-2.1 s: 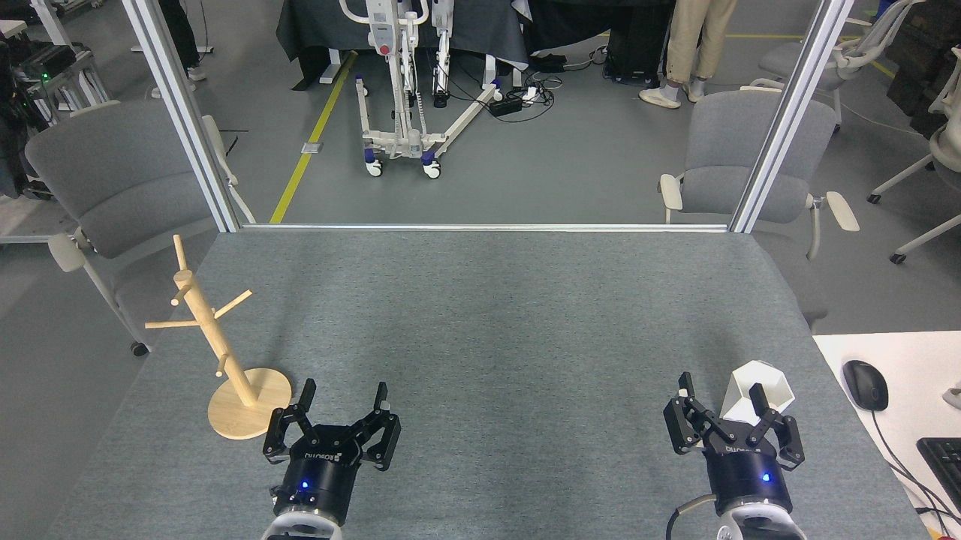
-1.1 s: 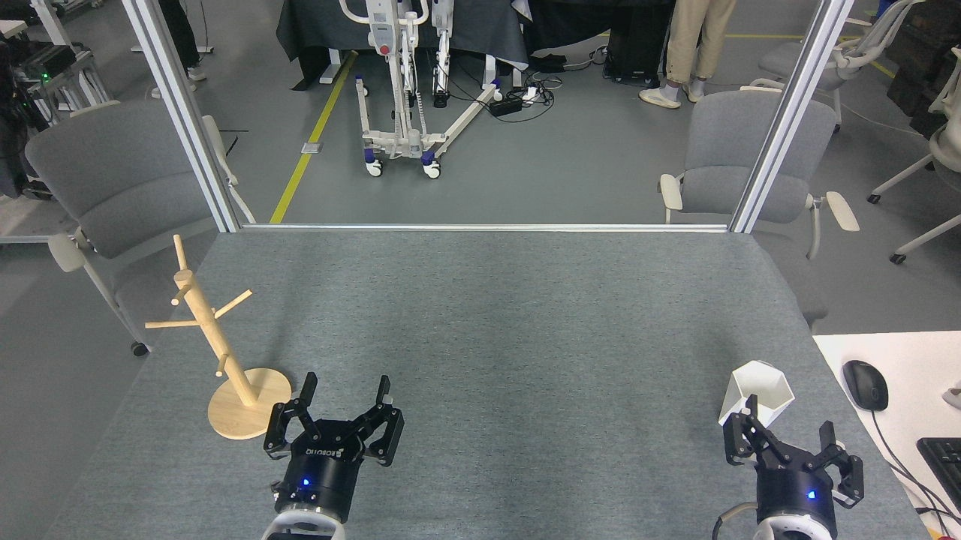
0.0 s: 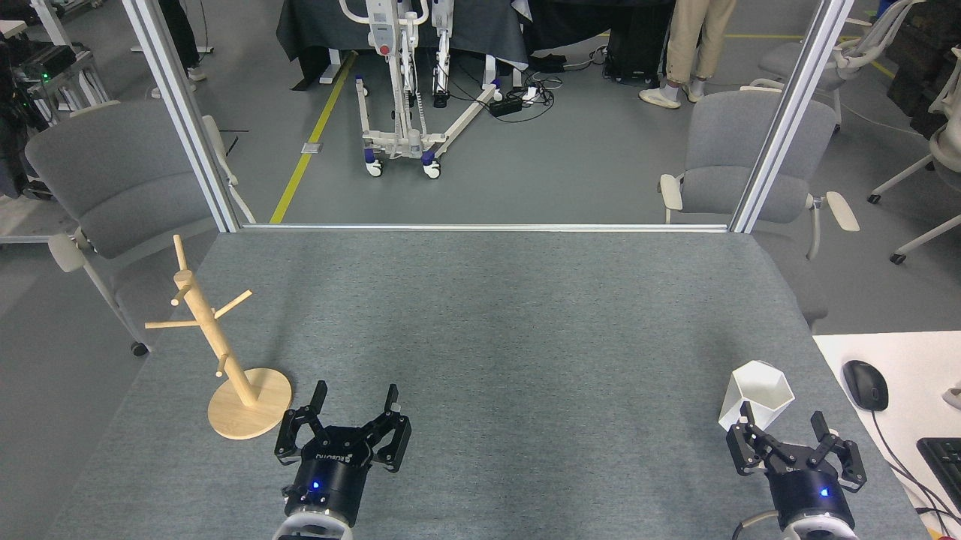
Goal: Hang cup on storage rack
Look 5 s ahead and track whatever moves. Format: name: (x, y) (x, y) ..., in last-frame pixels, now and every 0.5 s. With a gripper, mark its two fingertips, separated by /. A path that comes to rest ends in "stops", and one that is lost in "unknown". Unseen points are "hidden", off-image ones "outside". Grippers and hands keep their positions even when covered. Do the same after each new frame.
robot's right gripper: (816, 418)/(750, 409) (813, 418)/(749, 412) (811, 418)/(748, 411) (805, 407)/(743, 401) (802, 403)/(741, 396) (796, 396)/(735, 389) (788, 386)/(729, 379) (784, 376)/(725, 369) (782, 373)/(724, 367) (773, 372)/(726, 367) (760, 371)/(735, 368)

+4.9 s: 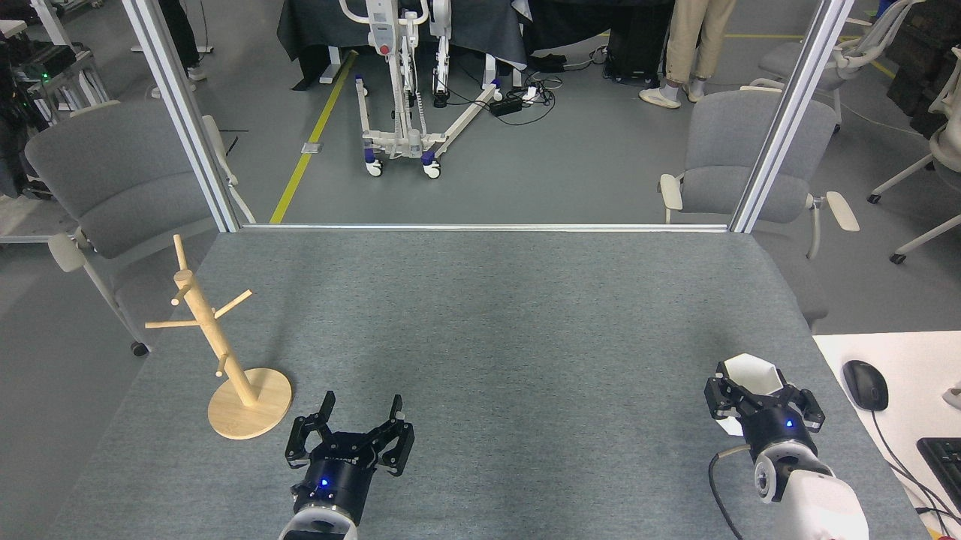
white hexagonal cup: (749, 393) (746, 392) (767, 337) (756, 318) (697, 287) (642, 277) (608, 281) (588, 289) (579, 297) (576, 302) (571, 303)
robot's left gripper: (338, 392)/(399, 396) (340, 368)/(402, 373) (352, 357)/(414, 364) (350, 368)/(412, 376) (349, 366)/(411, 373) (343, 365)/(406, 373) (420, 347)/(480, 376) (549, 322)/(602, 373) (543, 327)/(593, 377) (535, 332)/(580, 384) (540, 334)/(583, 384)
robot's right gripper: (765, 372)/(730, 368) (752, 367)/(737, 366) (773, 314)/(758, 313) (757, 286)/(751, 286) (705, 272)/(705, 272) (644, 250)/(644, 250) (617, 256)/(617, 256) (587, 270)/(587, 270) (584, 274)/(584, 274) (583, 279)/(583, 279) (577, 281)/(577, 281)

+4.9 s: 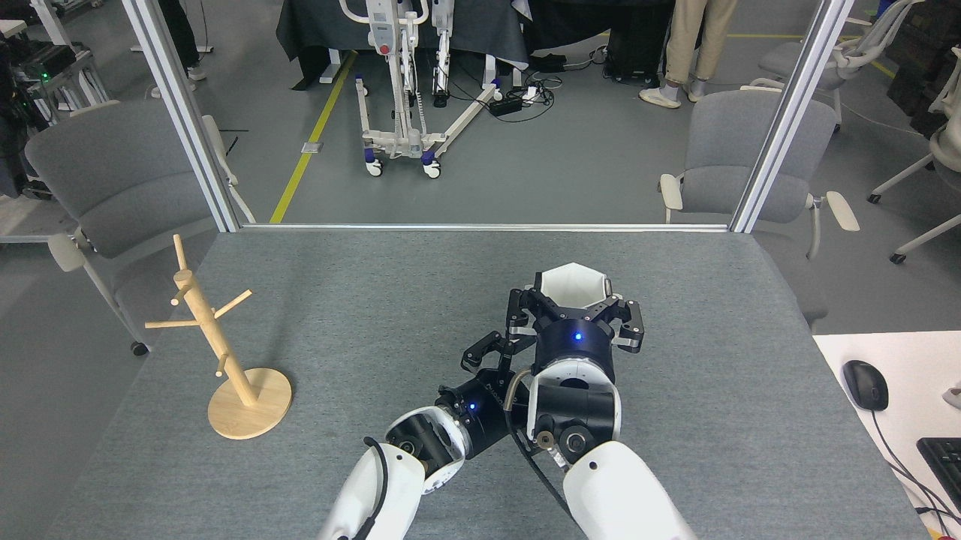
white hexagonal cup: (571, 303) (571, 303) (571, 301) (571, 301) (573, 303) (571, 306) (555, 308) (544, 309) (541, 311) (537, 316) (535, 318)
robot's left gripper: (543, 338)/(585, 390) (543, 322)/(586, 372) (539, 316)/(581, 364) (542, 304)/(585, 346) (544, 299)/(588, 341) (549, 295)/(595, 338) (527, 286)/(573, 327) (547, 301)/(555, 309) (547, 307)/(547, 307) (545, 315)/(545, 315) (544, 317)/(544, 317)
robot's right gripper: (577, 281)/(577, 281) (576, 282)/(576, 282) (577, 282)/(577, 282) (577, 284)/(577, 284) (580, 287)/(580, 287) (574, 295)/(574, 295) (551, 299)/(551, 299) (551, 301)/(551, 301) (550, 305)/(550, 305) (546, 313)/(546, 313) (544, 315)/(544, 315)

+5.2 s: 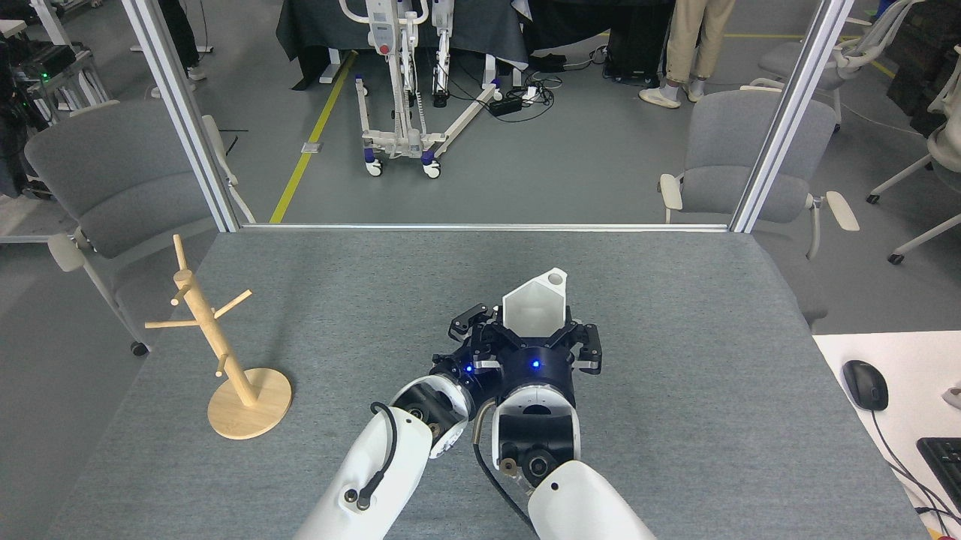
white hexagonal cup: (535, 318) (532, 320) (534, 319) (538, 313) (532, 316) (531, 326) (518, 347) (465, 389) (356, 441) (198, 462) (124, 429)
robot's left gripper: (543, 316)/(543, 316) (542, 318)/(542, 318) (539, 322)/(539, 322) (542, 318)/(542, 318) (539, 321)/(539, 321) (537, 340)/(537, 340) (536, 357)/(536, 357) (486, 391)/(486, 391) (380, 437)/(380, 437) (221, 457)/(221, 457) (142, 430)/(142, 430)
robot's right gripper: (543, 315)/(543, 315) (550, 316)/(531, 316) (580, 326)/(513, 324) (575, 316)/(508, 314) (563, 299)/(495, 295) (561, 292)/(492, 288) (562, 273)/(491, 267) (731, 252)/(667, 232) (811, 329)/(747, 316) (793, 358)/(729, 354) (799, 392)/(732, 389)

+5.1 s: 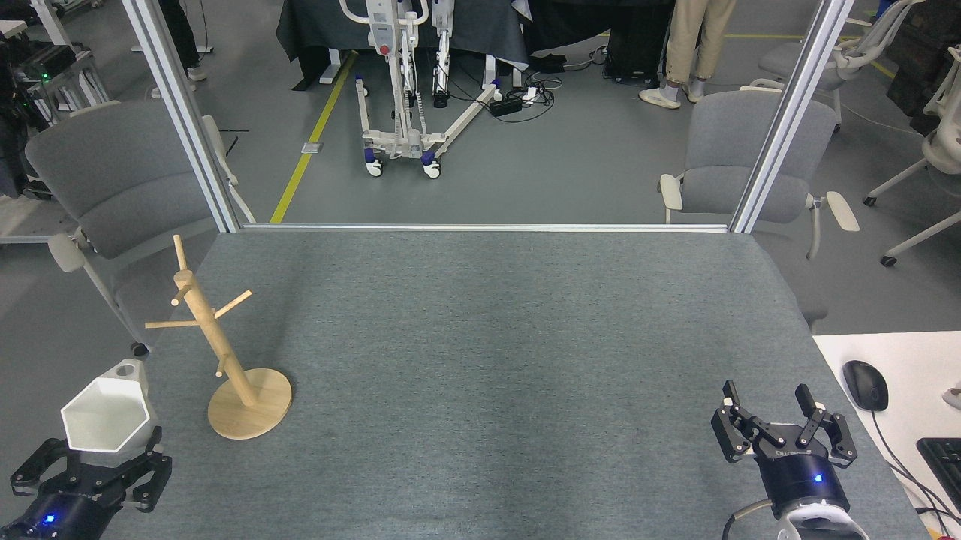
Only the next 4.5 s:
white hexagonal cup: (113, 418) (98, 381) (97, 360) (108, 358) (139, 360) (167, 365) (172, 371) (186, 368) stops
robot's left gripper: (138, 418)/(138, 418) (121, 386)/(121, 386) (114, 368)/(114, 368) (123, 367)/(123, 367) (159, 364)/(159, 364) (155, 369)/(194, 378) (145, 382)/(209, 395) (183, 394)/(245, 409) (328, 401)/(382, 420) (387, 325)/(445, 338)
robot's right gripper: (799, 390)/(732, 388) (798, 392)/(732, 389) (797, 390)/(731, 387) (797, 390)/(731, 387) (795, 382)/(730, 378) (795, 382)/(729, 378) (795, 381)/(730, 378) (797, 379)/(732, 375) (798, 378)/(732, 375) (785, 345)/(718, 342)

